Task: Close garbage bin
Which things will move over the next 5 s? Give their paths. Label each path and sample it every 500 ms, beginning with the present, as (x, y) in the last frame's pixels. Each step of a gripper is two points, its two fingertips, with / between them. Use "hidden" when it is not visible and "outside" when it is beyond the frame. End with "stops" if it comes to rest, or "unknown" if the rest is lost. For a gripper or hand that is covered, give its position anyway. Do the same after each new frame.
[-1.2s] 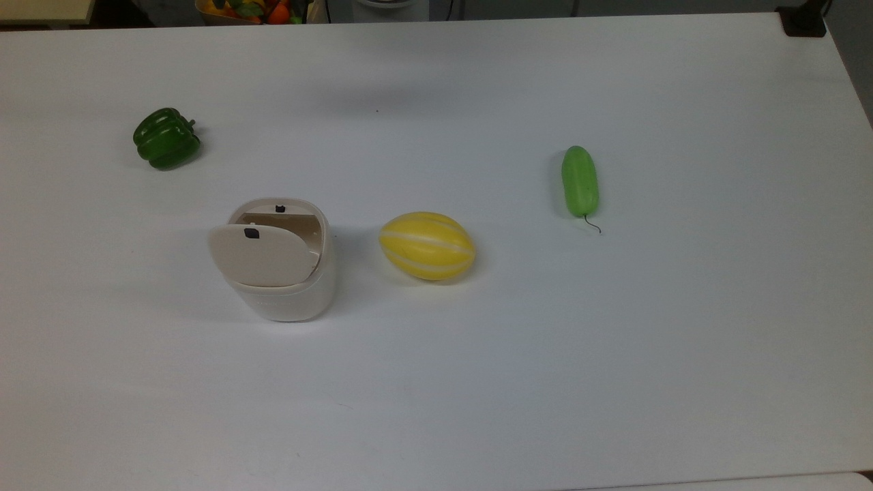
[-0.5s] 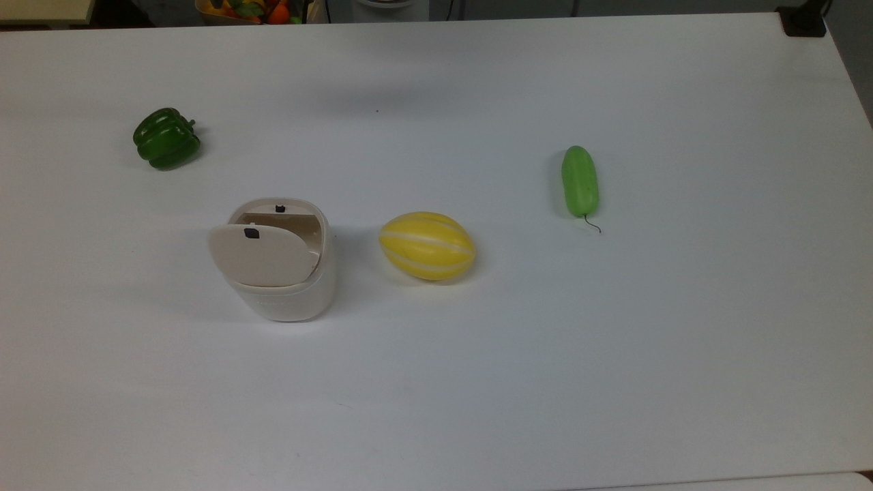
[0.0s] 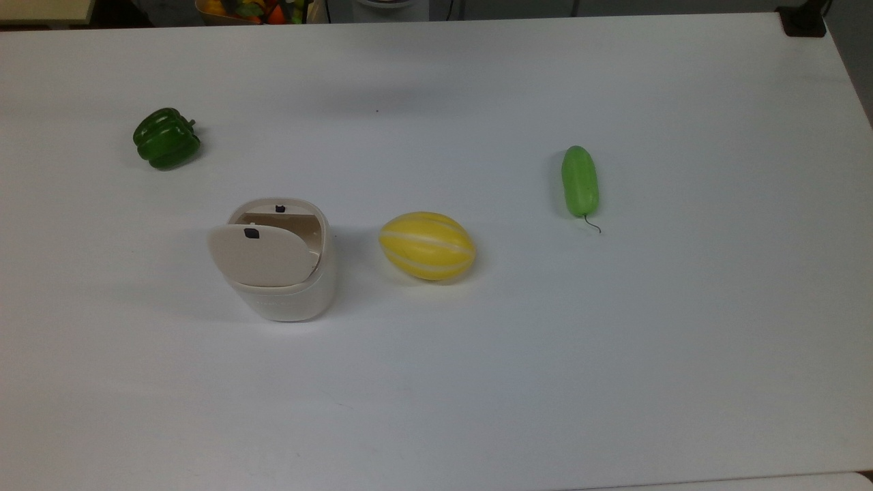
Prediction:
gripper: (234, 10)/(289, 15) (263, 16)/(270, 16) (242, 52)/(249, 53) (213, 106)/(220, 107) (211, 145)/(218, 146) (214, 189)/(222, 190) (205, 189)/(213, 191) (199, 189)/(208, 191) (263, 229)/(272, 230) (248, 246)/(248, 246) (239, 237)/(239, 237)

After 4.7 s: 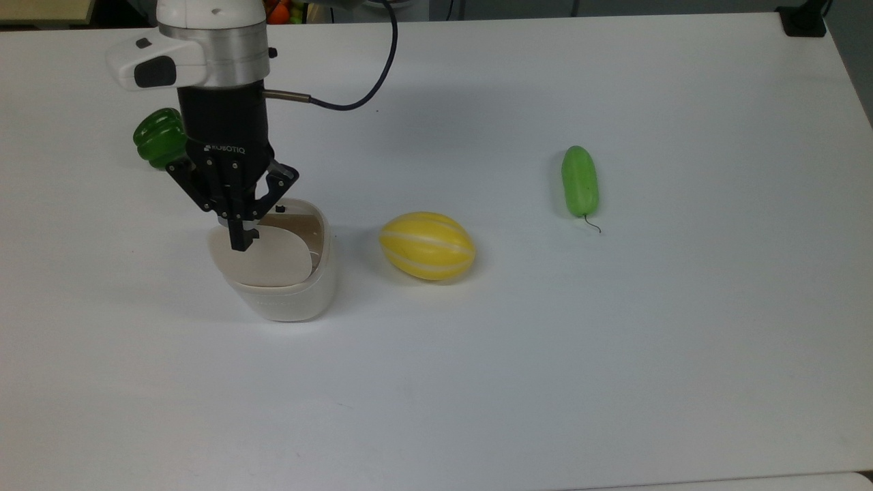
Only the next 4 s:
white garbage bin lid: (261, 255) (266, 247) (271, 241) stops
gripper: (243, 248)/(243, 248) (242, 227)/(243, 227) (261, 222)/(262, 222) (269, 227)/(269, 227) (269, 228)/(270, 228) (266, 220)/(267, 220) (262, 99)/(286, 102) (253, 17)/(323, 22) (254, 3)/(324, 5)

